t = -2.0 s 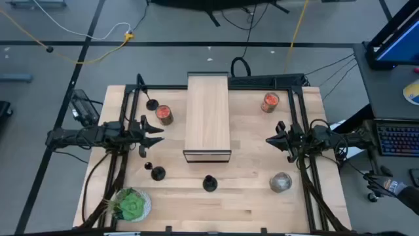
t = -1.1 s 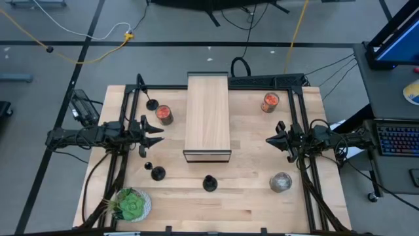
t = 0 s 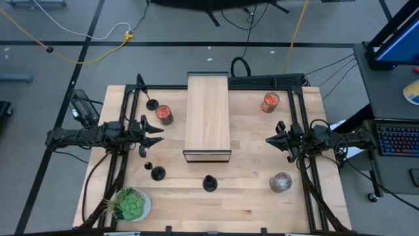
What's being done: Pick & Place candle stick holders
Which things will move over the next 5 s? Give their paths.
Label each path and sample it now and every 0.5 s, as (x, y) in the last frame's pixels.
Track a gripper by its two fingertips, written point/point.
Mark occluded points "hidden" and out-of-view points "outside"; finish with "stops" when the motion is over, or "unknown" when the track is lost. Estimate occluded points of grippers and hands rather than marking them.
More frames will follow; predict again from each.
robot's left gripper: (164, 131)/(164, 138) (164, 131)/(164, 138) (164, 131)/(164, 138) (164, 129)/(164, 137) (152, 112)/(152, 118) (158, 102)/(161, 109) (151, 87)/(158, 91) (141, 87)/(148, 90) (140, 81)/(148, 84) (140, 82)/(151, 85) (136, 81)/(152, 83)
robot's right gripper: (264, 143)/(264, 143) (264, 143)/(264, 143) (264, 139)/(264, 139) (264, 139)/(264, 139) (264, 139)/(264, 139) (264, 139)/(264, 139) (266, 137)/(266, 137) stops

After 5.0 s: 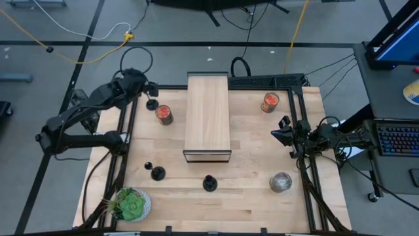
robot's left gripper: (136, 81)/(152, 83) (136, 84)/(150, 82) (136, 87)/(151, 87) (140, 90)/(155, 91) (141, 91)/(156, 93) (139, 89)/(154, 91) (143, 88)/(158, 86) (142, 87)/(157, 85) (135, 84)/(150, 79) (127, 93)/(142, 86) (128, 95)/(142, 88)

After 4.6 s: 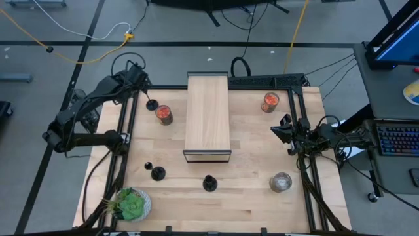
black candlestick holder: (149, 99) (150, 98) (150, 97) (150, 97) (149, 97) (147, 97) (145, 95) (146, 90) (166, 79) (188, 75) (205, 85)
robot's left gripper: (127, 93)/(142, 86) (129, 95)/(143, 89) (132, 98)/(147, 92) (135, 99)/(144, 95) (138, 96)/(141, 95) (139, 95)/(140, 95) (137, 95)/(138, 95) (136, 93)/(137, 92) (152, 79)/(153, 78) (171, 79)/(171, 79) (186, 87)/(187, 87)
robot's right gripper: (268, 131)/(268, 131) (268, 131)/(268, 131) (268, 131)/(268, 131) (268, 131)/(268, 131) (268, 131)/(268, 131) (268, 131)/(268, 131) (268, 131)/(268, 131) (271, 129)/(271, 129) (274, 119)/(274, 119) (277, 116)/(277, 116) (270, 117)/(270, 117)

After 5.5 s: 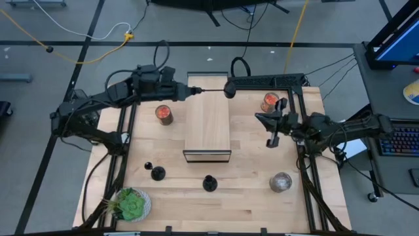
black candlestick holder: (217, 90) (221, 98) (224, 105) (227, 107) (230, 108) (236, 111) stops
robot's left gripper: (198, 89)/(198, 89) (204, 95)/(205, 95) (207, 101)/(207, 101) (212, 103)/(213, 104) (214, 104)/(214, 104) (223, 110)/(223, 110) (222, 109)/(222, 109) (221, 105)/(223, 106) (224, 105)/(225, 106) (223, 105)/(226, 107) (220, 101)/(224, 104)
robot's right gripper: (256, 113)/(256, 113) (241, 109)/(241, 109) (228, 112)/(231, 104) (220, 108)/(225, 99) (221, 105)/(225, 97) (222, 105)/(225, 101) stops

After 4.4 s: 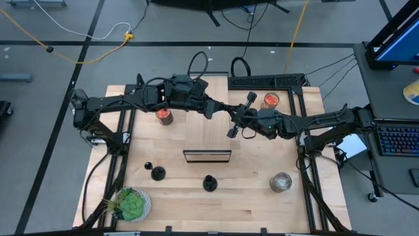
black candlestick holder: (238, 111) (236, 111) (234, 112) (230, 117) (225, 126) (218, 129) (216, 131) stops
robot's left gripper: (223, 105)/(225, 106) (221, 101)/(225, 105) (218, 98)/(221, 101) (197, 94)/(202, 99) (175, 95)/(182, 101) (161, 100)/(168, 105) (165, 112)/(168, 119) (163, 117)/(166, 124) stops
robot's right gripper: (223, 104)/(223, 104) (224, 103)/(224, 103) (224, 103)/(224, 103) (220, 110)/(220, 110) (215, 117)/(215, 117) (208, 121)/(208, 121) (206, 123)/(206, 123) (208, 125)/(208, 125) stops

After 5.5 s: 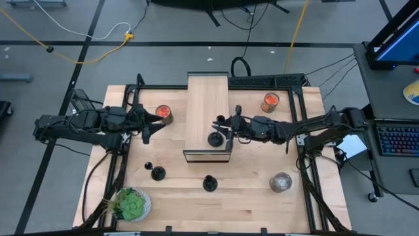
robot's right gripper: (212, 124)/(213, 122) (213, 124)/(214, 122) (213, 127)/(214, 124) (214, 126)/(214, 122) (214, 126)/(215, 122) (215, 131)/(215, 128) (215, 131)/(215, 128) (215, 132)/(215, 129) (215, 131)/(216, 128) (216, 134)/(216, 130) (216, 134)/(217, 128)

